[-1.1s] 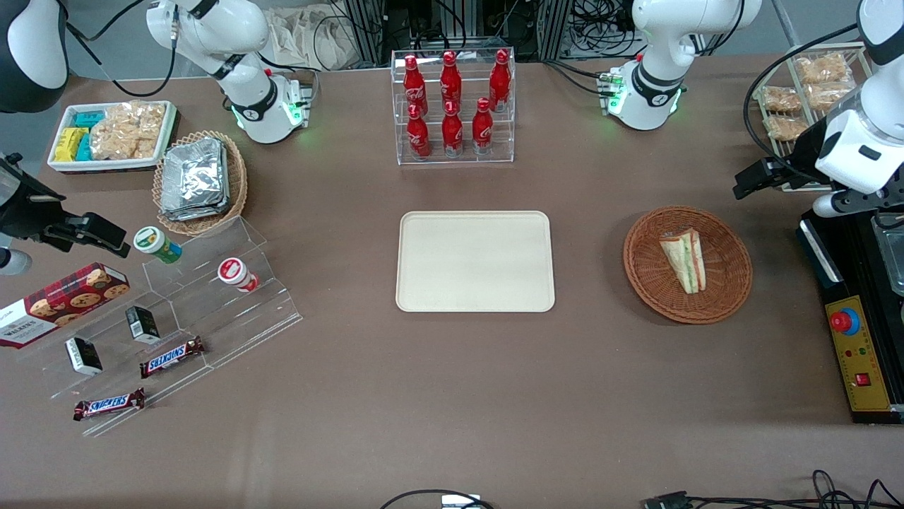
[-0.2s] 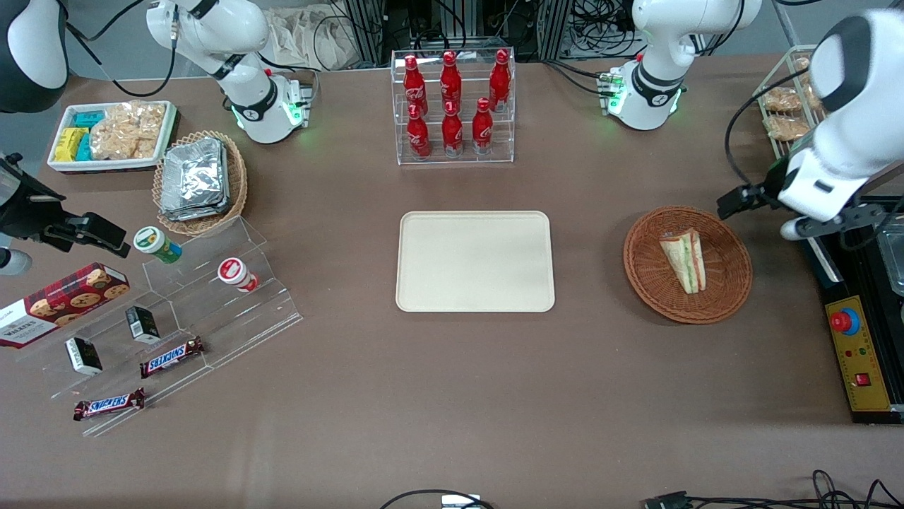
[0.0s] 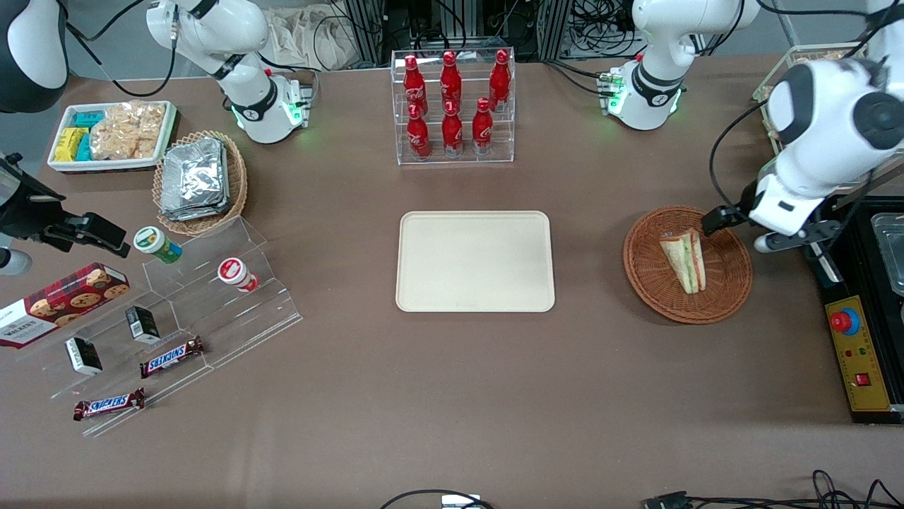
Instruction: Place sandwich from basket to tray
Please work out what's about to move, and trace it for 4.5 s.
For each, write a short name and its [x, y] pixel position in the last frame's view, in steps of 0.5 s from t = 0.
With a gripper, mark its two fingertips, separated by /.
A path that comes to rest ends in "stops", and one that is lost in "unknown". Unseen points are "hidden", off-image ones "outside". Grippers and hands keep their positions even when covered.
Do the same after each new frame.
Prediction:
wrapped triangular sandwich: [685, 260] [685, 260] [685, 260] [695, 247] [758, 198] [631, 199] [558, 223] [528, 241] [526, 254] [525, 266]
gripper: [707, 232]/[749, 222] [679, 253]/[716, 244] [674, 257]/[698, 252] [697, 241]/[704, 239] [758, 187]/[767, 185] [633, 178]/[642, 177] [533, 187]/[541, 186] [523, 234]/[530, 234] [520, 249]/[526, 249] [514, 254]/[538, 253]

